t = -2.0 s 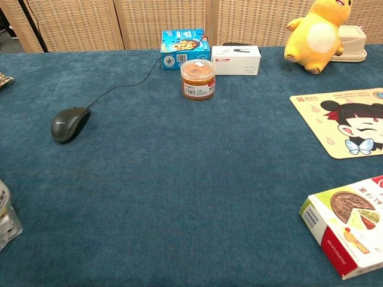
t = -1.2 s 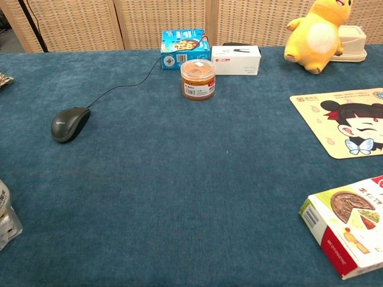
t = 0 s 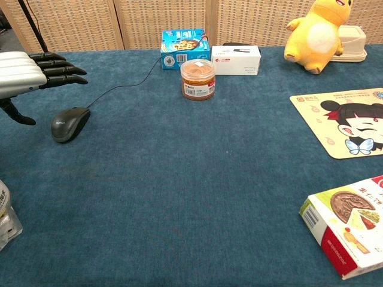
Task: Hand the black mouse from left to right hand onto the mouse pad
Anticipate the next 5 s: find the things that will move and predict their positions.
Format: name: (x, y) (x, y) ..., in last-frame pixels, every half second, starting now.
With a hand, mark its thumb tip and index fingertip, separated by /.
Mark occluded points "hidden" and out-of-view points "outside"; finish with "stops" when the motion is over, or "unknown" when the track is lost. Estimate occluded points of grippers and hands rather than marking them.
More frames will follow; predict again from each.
black wired mouse: (71, 124) (71, 124) (72, 124) (77, 117) (104, 104) (156, 98) (215, 111) (239, 128) (244, 136) stops
left robot hand: (35, 123)/(87, 83) (43, 132)/(99, 99) (52, 131)/(99, 111) (60, 122)/(96, 109) (87, 111)/(123, 95) (139, 105)/(177, 88) (198, 117)/(236, 102) (224, 135)/(258, 120) (227, 139)/(281, 102) (173, 111)/(227, 53) (107, 71)/(156, 0)

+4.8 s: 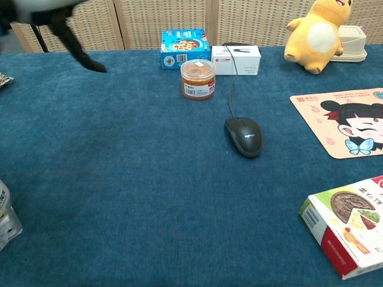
black wired mouse: (244, 136) (244, 136) (244, 136) (244, 136) (245, 136) (250, 133) (257, 129) (257, 126) (256, 117) (325, 81) (374, 94)
right robot hand: outside outside (335, 139)/(298, 73) (249, 150)/(224, 82) (228, 142)/(215, 80) (232, 137)/(227, 83) (251, 144)/(250, 88) (248, 141)/(249, 106) (248, 129)/(247, 102) (314, 92)/(318, 65) (363, 103)/(372, 78)

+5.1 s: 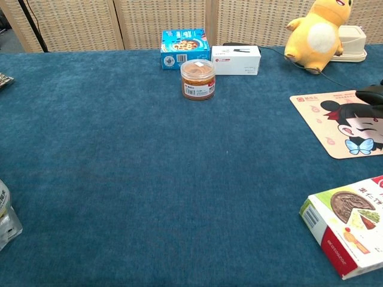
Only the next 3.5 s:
black wired mouse: (382, 99) (370, 113) (373, 112) (375, 111) (369, 115) stops
right robot hand: (372, 108)/(381, 84) (364, 122)/(370, 98) (371, 121)/(370, 98) (373, 118)/(368, 97) (369, 125)/(364, 99) (367, 126)/(358, 86) (366, 125)/(354, 74) outside

